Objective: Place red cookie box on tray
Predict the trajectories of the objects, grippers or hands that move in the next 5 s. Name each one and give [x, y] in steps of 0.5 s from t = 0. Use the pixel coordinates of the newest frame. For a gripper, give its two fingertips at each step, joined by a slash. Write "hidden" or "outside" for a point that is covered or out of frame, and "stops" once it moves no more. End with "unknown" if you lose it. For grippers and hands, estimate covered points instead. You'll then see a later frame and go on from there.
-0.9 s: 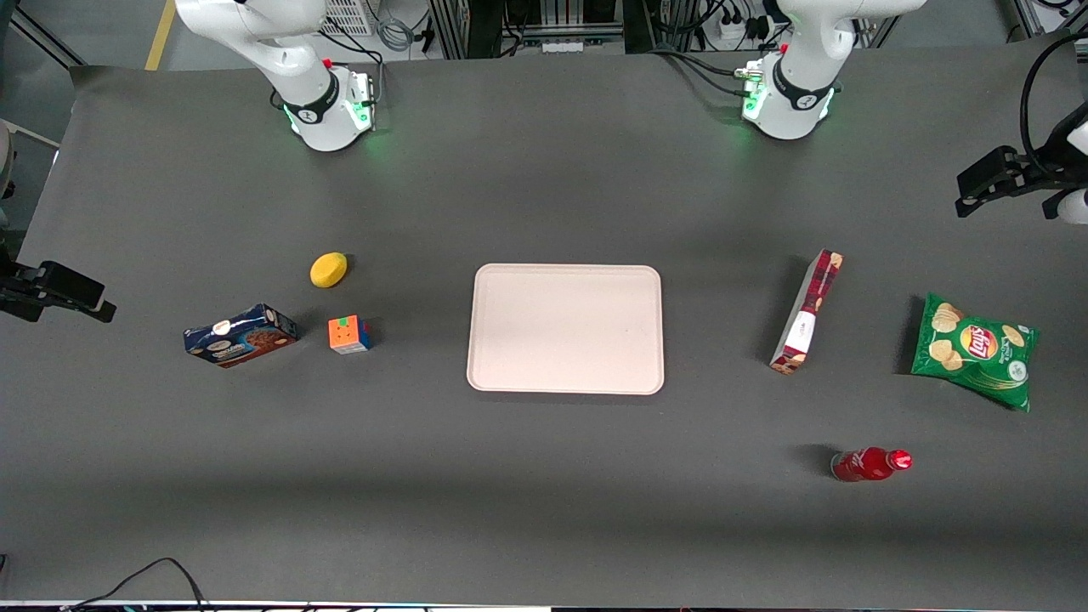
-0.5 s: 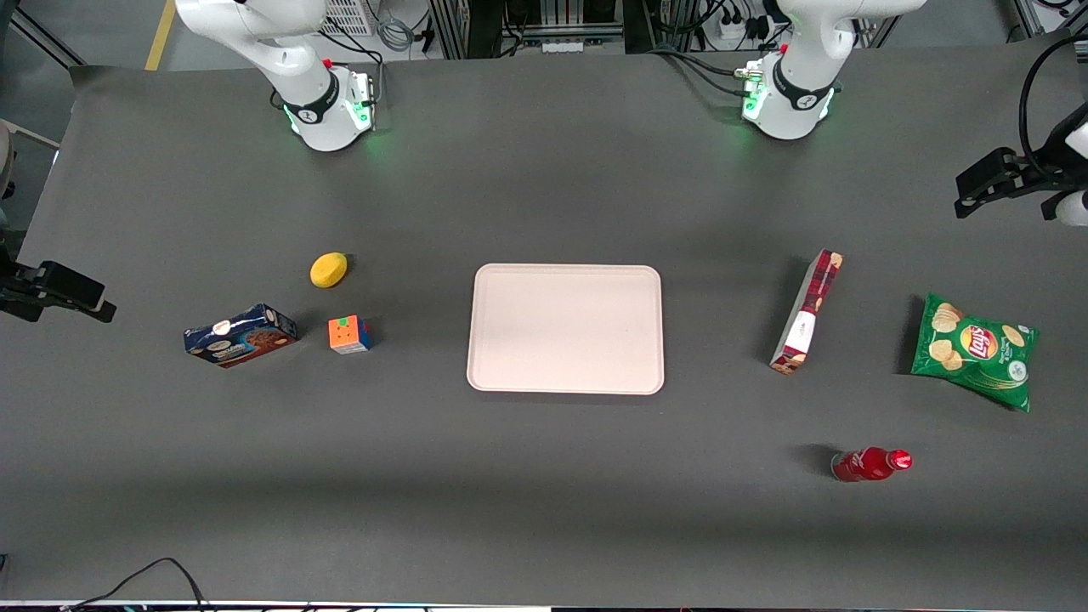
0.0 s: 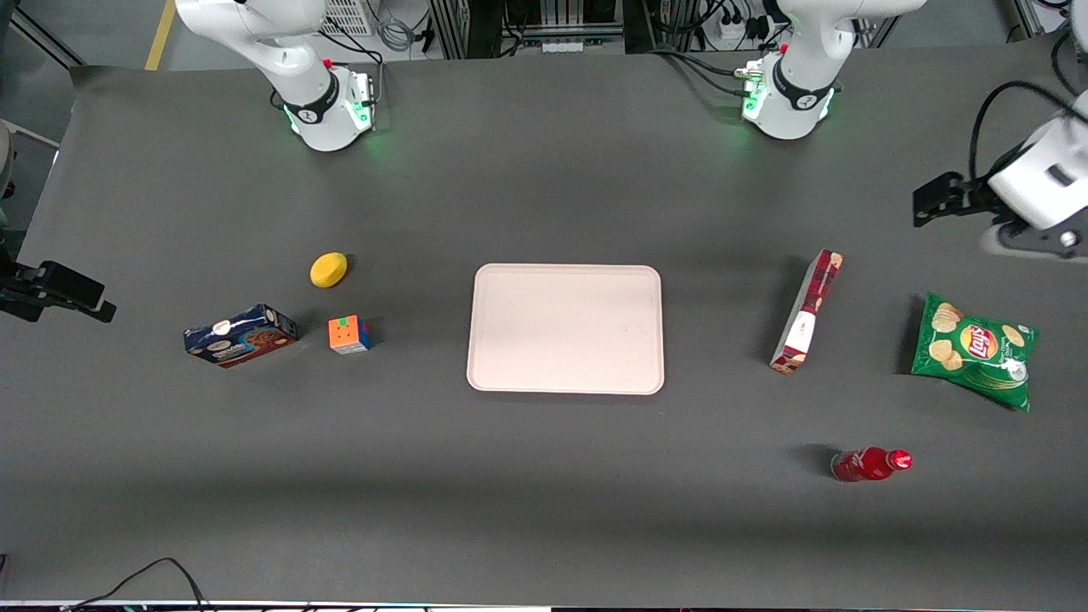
red cookie box: [806, 313] [806, 313] [806, 313] [806, 313] [806, 313] [806, 313] [806, 313] [810, 313] [837, 316] [826, 314] [709, 310]
gripper: [915, 222]/[988, 228] [856, 255]/[918, 271] [819, 277]/[872, 299] [794, 282]/[840, 305] [779, 289]/[823, 312] [782, 296]/[825, 318] [793, 303]/[830, 322] [804, 312]/[810, 316] [837, 318]/[843, 321] [827, 312]/[833, 315] [705, 302]/[712, 305]

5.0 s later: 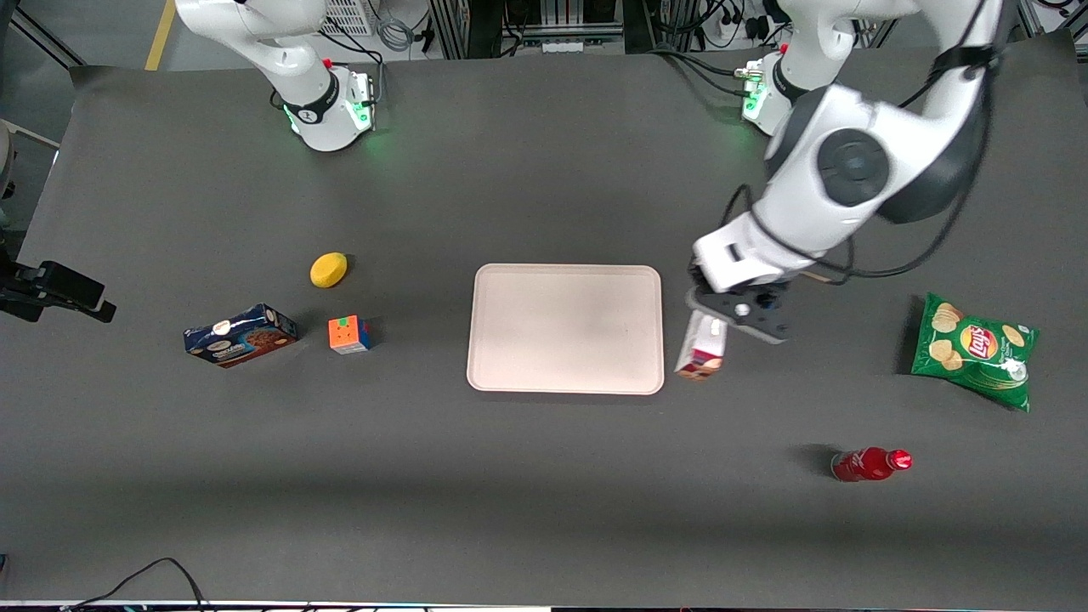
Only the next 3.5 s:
red cookie box: [714, 309] [639, 325] stops
gripper: [711, 301]/[718, 304] [634, 321]/[640, 323] [624, 326]/[629, 328] [629, 331]/[634, 333] [629, 330]/[634, 332] [615, 329]/[655, 339] [700, 347]/[756, 360] [873, 320]/[948, 333]

